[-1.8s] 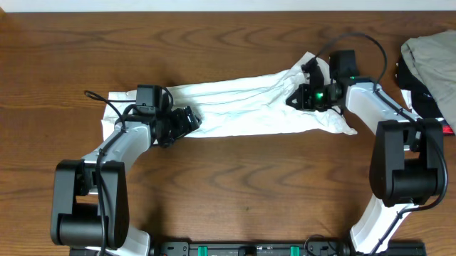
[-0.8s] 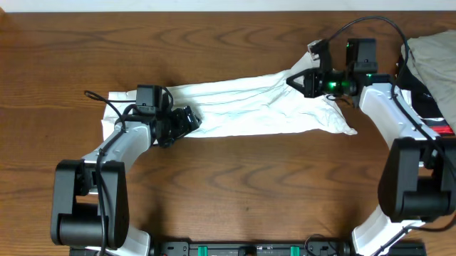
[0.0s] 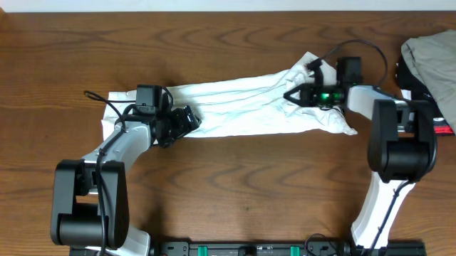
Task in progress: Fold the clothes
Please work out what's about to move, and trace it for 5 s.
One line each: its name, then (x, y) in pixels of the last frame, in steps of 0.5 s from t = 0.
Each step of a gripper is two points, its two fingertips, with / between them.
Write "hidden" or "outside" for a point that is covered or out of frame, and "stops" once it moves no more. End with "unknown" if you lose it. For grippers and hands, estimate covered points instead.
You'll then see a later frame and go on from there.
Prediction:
robot's right gripper: (285, 95)/(286, 95) (307, 68)/(309, 68) (282, 80)/(285, 79) (284, 88)/(286, 89) (311, 63)/(324, 68) (338, 95)/(354, 103) (333, 101)/(347, 106) (334, 101)/(348, 106) (332, 89)/(350, 94) (329, 96)/(337, 98) (336, 100)/(336, 100)

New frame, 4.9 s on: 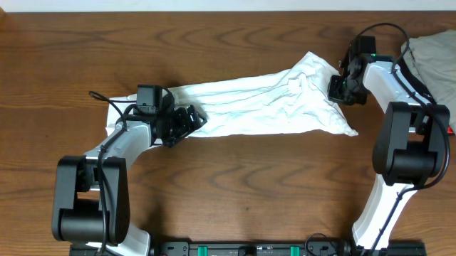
white garment: (242, 106) (249, 108) (254, 110) (254, 110) (254, 110) (254, 110) (254, 110) (254, 110) (242, 113) (235, 114) (235, 114)
robot's left gripper: (188, 133)/(207, 121) (188, 133)/(207, 121) (190, 132)/(209, 120) (177, 124)/(199, 114) (164, 112)/(188, 102) (163, 119)/(187, 108) (150, 124)/(172, 110) (153, 135)/(174, 121) (140, 137)/(160, 121) (134, 138)/(154, 120) (122, 114)/(144, 98)
robot's right gripper: (335, 99)/(336, 99) (346, 106)/(346, 106) (353, 103)/(379, 109) (358, 80)/(387, 91) (310, 81)/(337, 89) (289, 97)/(316, 103) (285, 107)/(311, 114) (273, 108)/(300, 113) (272, 109)/(299, 113) (272, 109)/(299, 113) (252, 109)/(275, 110)

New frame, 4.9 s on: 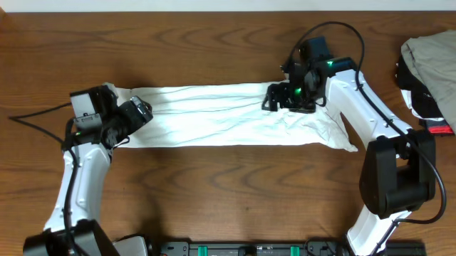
white garment: (235, 114) (235, 114) (235, 114) (235, 114) (235, 114) (235, 114) (235, 114) (235, 114) (237, 114) (237, 114) (223, 116)
robot's left gripper: (129, 120)/(150, 105) (89, 105)/(107, 86) (90, 117)/(105, 100) (87, 122)/(104, 107) (97, 125)/(113, 111) (108, 122)/(124, 109) (109, 119)/(124, 106) (110, 119)/(125, 108) (125, 115)/(138, 106) (128, 118)/(132, 115) (109, 126)/(110, 125)
robot's right gripper: (261, 106)/(286, 109) (215, 133)/(238, 125) (201, 146)/(231, 134) stops

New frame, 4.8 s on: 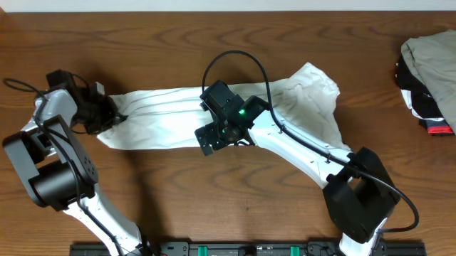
white garment: (231, 115) (212, 117) (223, 116) (233, 115) (238, 115) (241, 115) stops
robot's left gripper: (120, 121)/(121, 120) (100, 117)/(101, 117) (126, 106)/(126, 106) (163, 109)/(164, 109) (171, 113)/(172, 113) (176, 112)/(177, 111) (189, 111)/(195, 109) (189, 108)/(199, 105) (188, 112)/(198, 110) (118, 118)/(128, 109) (98, 133)/(123, 109)
robot's right gripper: (201, 144)/(231, 131) (202, 144)/(231, 131) (222, 133)/(254, 127) (235, 126)/(267, 124) (235, 126)/(267, 125) (235, 125)/(267, 125) (235, 125)/(267, 125) (235, 125)/(267, 125) (235, 126)/(267, 125) (205, 118)/(212, 116) (177, 133)/(177, 133)

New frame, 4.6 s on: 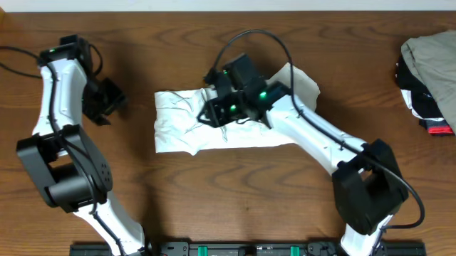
robot's left gripper: (110, 122)/(126, 108) (99, 136)/(124, 113) (103, 142)/(128, 119) (103, 142)/(128, 120) (103, 143)/(128, 120) (104, 144)/(128, 121) (104, 144)/(128, 121) (104, 144)/(128, 121) (104, 143)/(129, 121) (108, 140)/(133, 118) (108, 140)/(133, 118)
robot's right gripper: (195, 120)/(201, 118) (177, 130)/(177, 130) (187, 136)/(187, 136) (206, 138)/(206, 138) (174, 132)/(174, 132) (185, 141)/(185, 141) (193, 145)/(193, 145) (205, 137)/(205, 137) (215, 123)/(215, 123) (196, 127)/(196, 127) (200, 134)/(200, 134)

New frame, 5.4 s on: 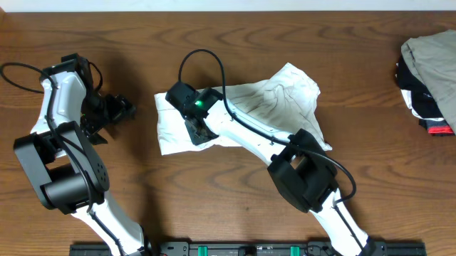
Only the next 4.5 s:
robot's left gripper: (108, 140)/(133, 118) (108, 140)/(133, 118) (108, 140)/(133, 118) (108, 140)/(133, 118) (108, 140)/(133, 118) (108, 140)/(133, 118) (118, 135)/(142, 114) (144, 127)/(168, 110) (181, 112)/(189, 110) (182, 113)/(186, 112)
robot's right gripper: (210, 133)/(210, 133) (235, 137)/(235, 137) (196, 99)/(197, 99) (215, 123)/(215, 123) (225, 135)/(225, 135) (203, 102)/(203, 102) (212, 95)/(212, 95) (208, 96)/(208, 96) (237, 84)/(238, 84) (273, 66)/(284, 67)

